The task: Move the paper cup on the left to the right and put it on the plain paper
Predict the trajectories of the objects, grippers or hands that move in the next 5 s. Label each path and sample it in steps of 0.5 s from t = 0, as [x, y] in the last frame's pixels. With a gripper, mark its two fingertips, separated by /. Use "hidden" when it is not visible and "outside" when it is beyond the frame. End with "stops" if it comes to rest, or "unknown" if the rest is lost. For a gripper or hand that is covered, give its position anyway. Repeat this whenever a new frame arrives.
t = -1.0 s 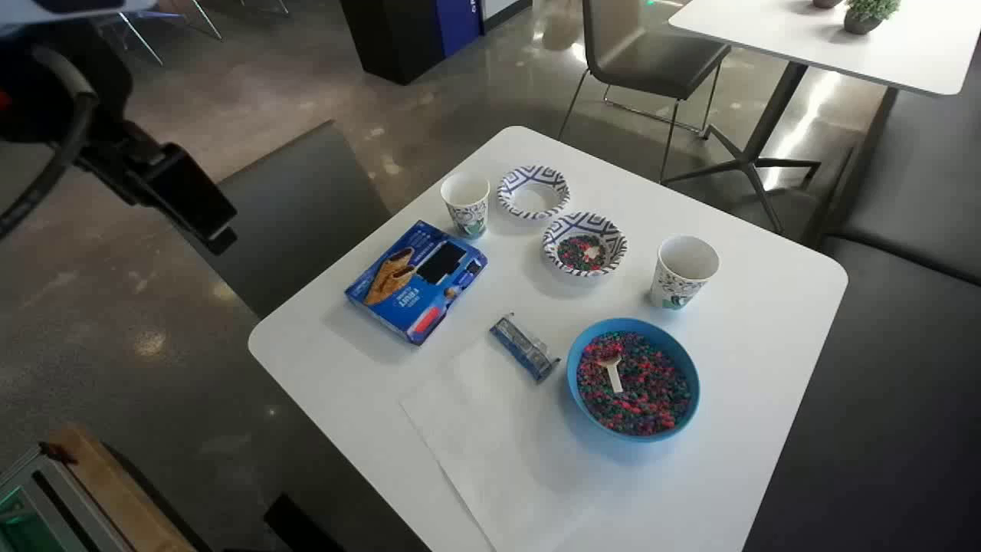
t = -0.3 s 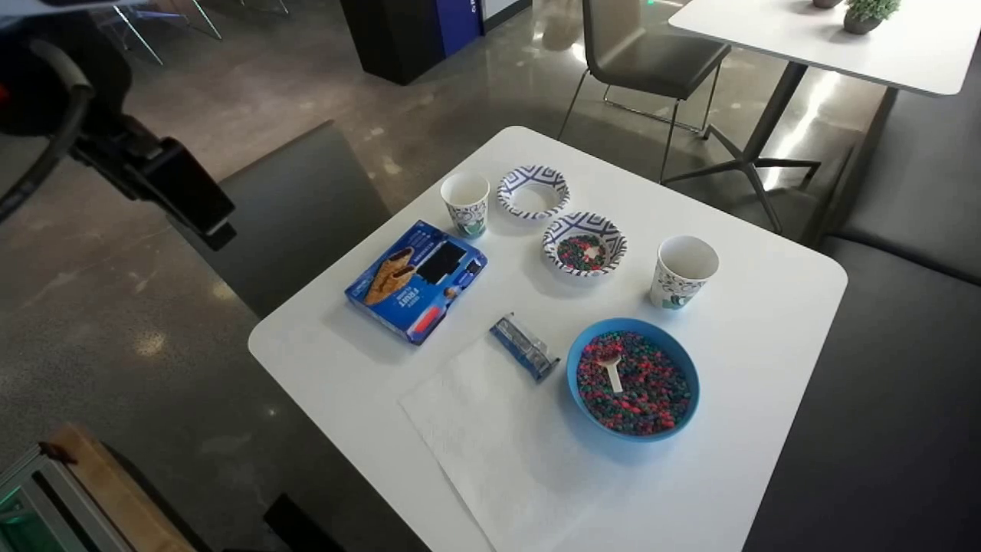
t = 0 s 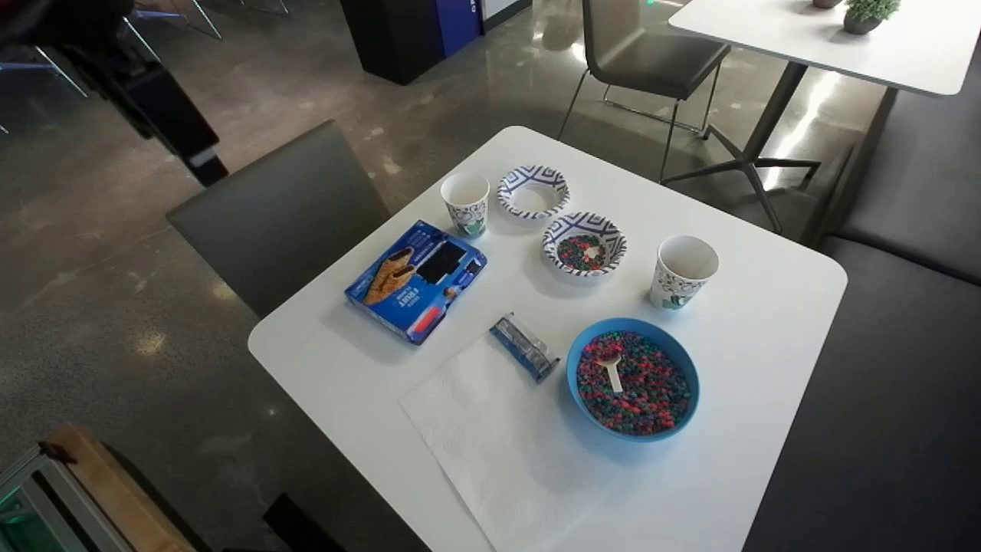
gripper: [218, 178]/[162, 136] [302, 95]/[267, 62] [395, 133]/[368, 105] [402, 133]/[375, 105] [438, 146]/[406, 122] [451, 165]/[419, 146] [461, 179]/[432, 163] [464, 188]/[442, 175] [466, 193]/[450, 184] [459, 190]/[458, 189] [456, 179]/[455, 178]

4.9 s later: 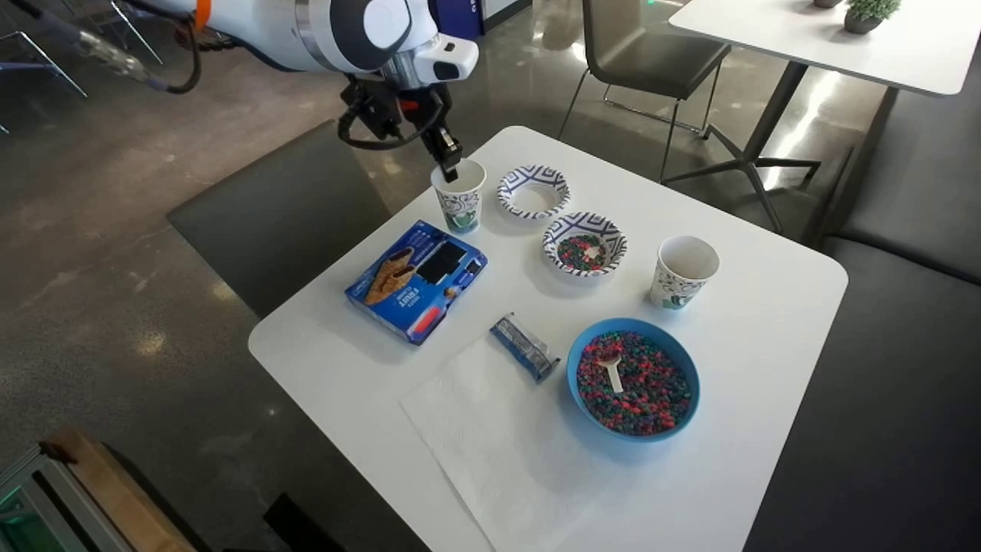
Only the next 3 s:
patterned paper cup: [460, 196] [472, 233] [484, 270] [500, 307] [511, 338] [509, 351] [507, 364]
gripper: [454, 180]/[453, 179] [474, 210]/[473, 208] [490, 256]/[490, 255] [494, 264]/[494, 262] [511, 329]/[511, 327] [513, 354]/[513, 352] [514, 371]/[508, 339]

